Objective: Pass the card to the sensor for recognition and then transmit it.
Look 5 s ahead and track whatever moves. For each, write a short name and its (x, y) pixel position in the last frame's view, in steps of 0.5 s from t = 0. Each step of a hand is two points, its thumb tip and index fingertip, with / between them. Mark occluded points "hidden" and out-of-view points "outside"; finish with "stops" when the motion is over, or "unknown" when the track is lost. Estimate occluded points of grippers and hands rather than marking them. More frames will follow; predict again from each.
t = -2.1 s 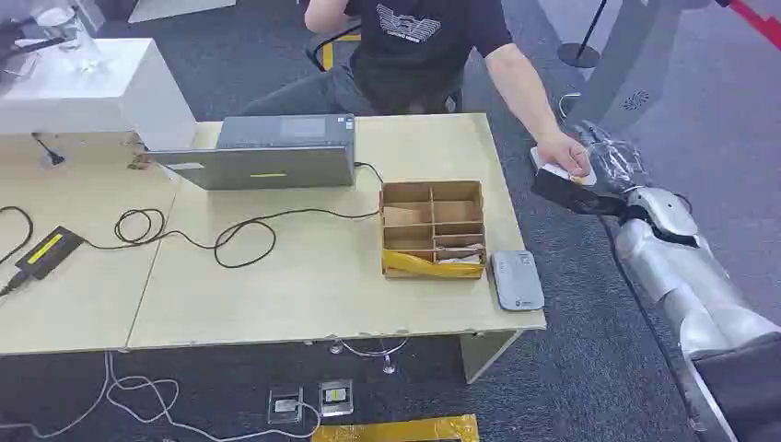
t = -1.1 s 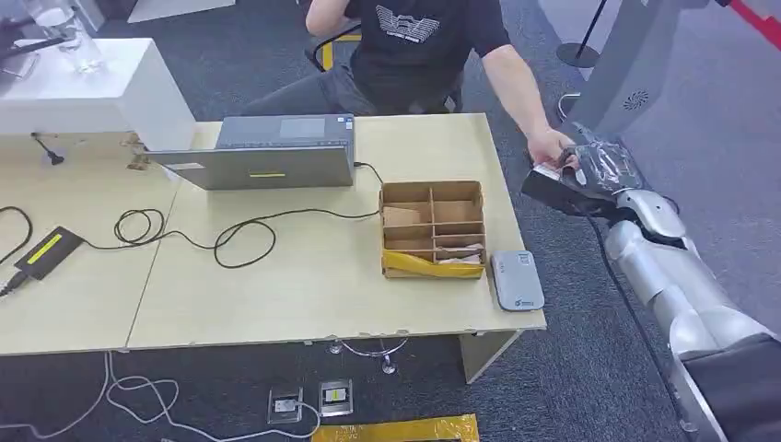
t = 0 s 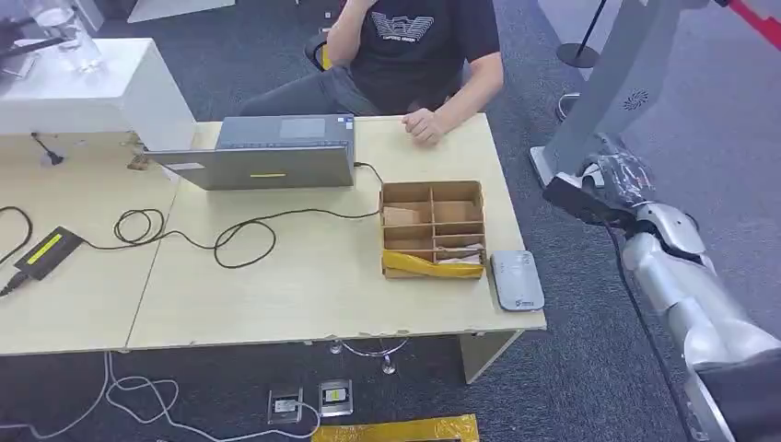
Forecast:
tan card: (586, 184) (638, 202) (679, 215) (661, 228) (619, 239) (584, 247) (565, 250) (553, 255) (551, 261) stops
robot hand: (586, 187)/(582, 175) (638, 204)/(633, 194) (681, 217)/(675, 206) (663, 231)/(658, 221) (621, 244)/(616, 234) (587, 254)/(582, 244) (569, 256)/(565, 245) (558, 261)/(555, 250) (558, 266)/(554, 256) stops
human hand on the left: outside outside outside outside outside (403, 8)/(410, 12) (414, 20)/(423, 24) (427, 37)/(435, 41) (433, 66)/(440, 72) (437, 88)/(441, 95) (439, 94)/(441, 103)

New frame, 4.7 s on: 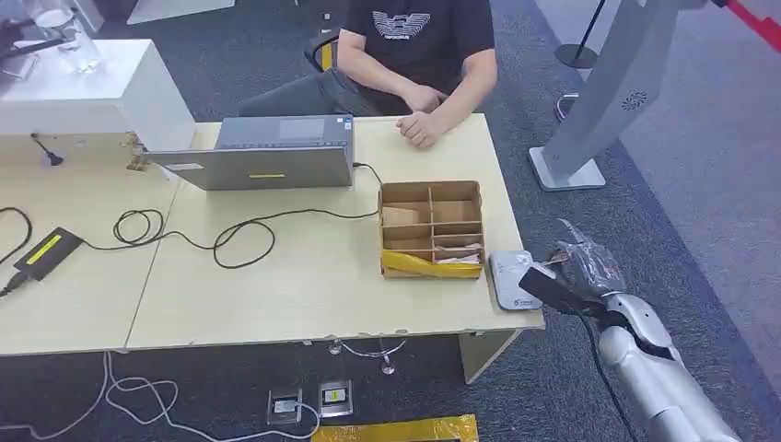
tan card: (549, 263) (549, 263) (549, 263) (549, 263) (549, 263) (549, 263) (548, 269) (546, 278) (554, 269) (589, 227) (610, 182)
robot hand: (555, 269)/(550, 259) (555, 269)/(550, 259) (555, 269)/(550, 259) (555, 269)/(550, 259) (555, 269)/(550, 259) (555, 269)/(550, 259) (553, 275)/(547, 265) (549, 284)/(543, 274) (556, 275)/(550, 264) (588, 233)/(582, 221) (611, 189)/(605, 177)
human hand on the right: (400, 121)/(402, 129) (400, 121)/(402, 129) (400, 121)/(402, 129) (400, 121)/(402, 129) (400, 121)/(402, 129) (400, 121)/(402, 129) (399, 122)/(400, 130) (398, 123)/(399, 132) (398, 123)/(399, 132) (398, 122)/(400, 131) (420, 113)/(424, 123)

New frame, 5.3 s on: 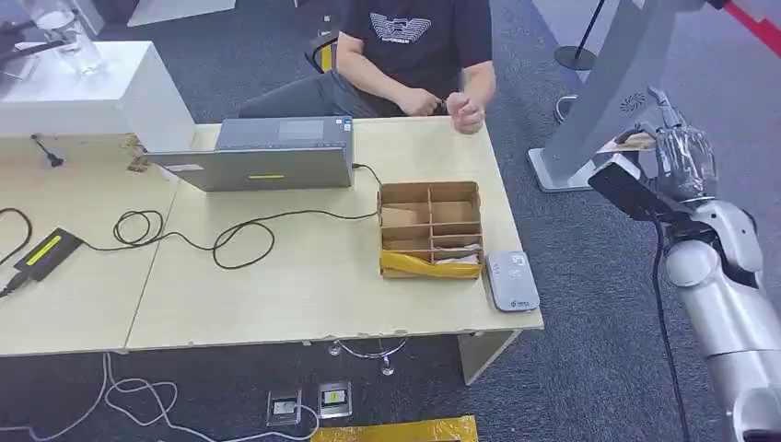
tan card: (625, 145) (622, 154) (611, 158) (594, 168) (526, 136) (458, 103) (426, 133) (415, 140) stops
robot hand: (626, 153)/(619, 140) (622, 161)/(615, 150) (609, 165)/(600, 154) (593, 176)/(585, 165) (594, 171)/(588, 139) (594, 166)/(591, 112) (590, 171)/(589, 120) (584, 184)/(580, 136) (580, 201)/(573, 150) (567, 250)/(561, 197) (560, 263)/(554, 209)
human hand on the right: (453, 100)/(460, 112) (547, 107)/(558, 136) (566, 109)/(586, 139) (561, 118)/(580, 160) (516, 114)/(521, 139) (470, 109)/(463, 117) (422, 131)/(421, 144) (412, 140)/(409, 152) (406, 144)/(404, 156) stops

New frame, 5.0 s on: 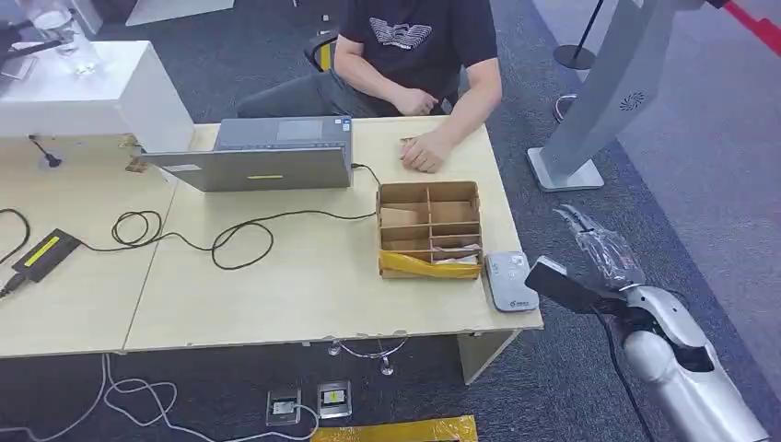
robot hand: (560, 263)/(554, 209) (558, 264)/(552, 211) (523, 240)/(517, 181) (503, 234)/(497, 175) (495, 232)/(491, 175) (493, 235)/(489, 182) (492, 238)/(487, 185) (490, 241)/(484, 190) (486, 243)/(481, 192) stops

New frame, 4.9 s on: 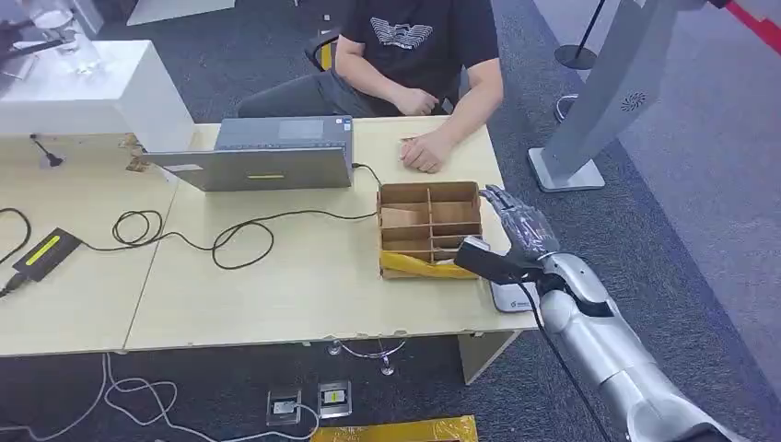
robot's right hand: (491, 212) (488, 213) (487, 214) (486, 215) (484, 216) (486, 219) (489, 222) (490, 223) (489, 223) (484, 223) (481, 225)

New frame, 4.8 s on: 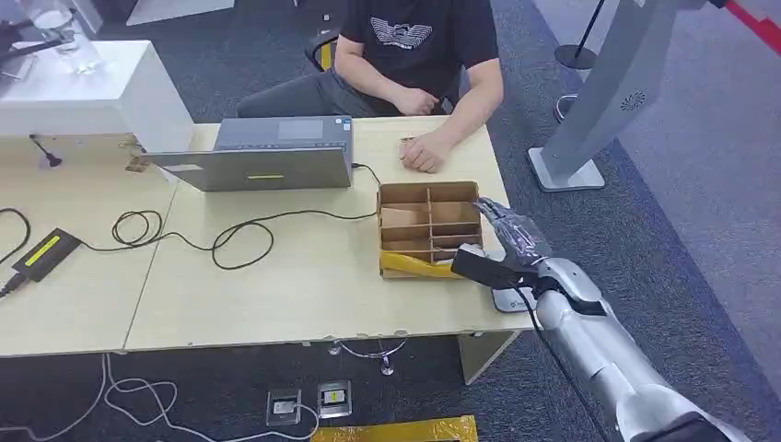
robot hand: (477, 250)/(472, 204) (475, 252)/(471, 204) (471, 254)/(469, 211) (467, 256)/(466, 243) (465, 257)/(465, 249) (466, 259)/(463, 227) (486, 211)/(483, 154) (493, 198)/(489, 136) (496, 196)/(491, 134) (500, 203)/(494, 141) (507, 220)/(498, 162)

